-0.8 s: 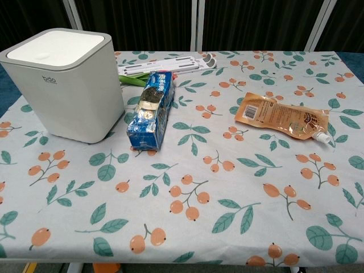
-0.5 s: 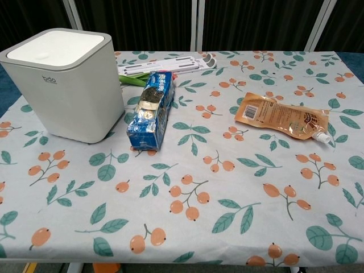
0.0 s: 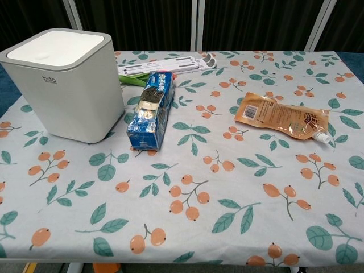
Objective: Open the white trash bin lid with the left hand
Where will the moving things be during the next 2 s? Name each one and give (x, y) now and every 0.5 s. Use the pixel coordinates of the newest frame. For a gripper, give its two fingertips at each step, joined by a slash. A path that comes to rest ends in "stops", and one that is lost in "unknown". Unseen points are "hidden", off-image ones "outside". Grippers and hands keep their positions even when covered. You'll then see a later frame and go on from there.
white trash bin lid: (56, 48) (56, 48) (59, 48) (50, 40) (72, 21)
left gripper: outside (15, 78)/(0, 26) (34, 98)/(68, 48) (24, 78)/(48, 35) outside

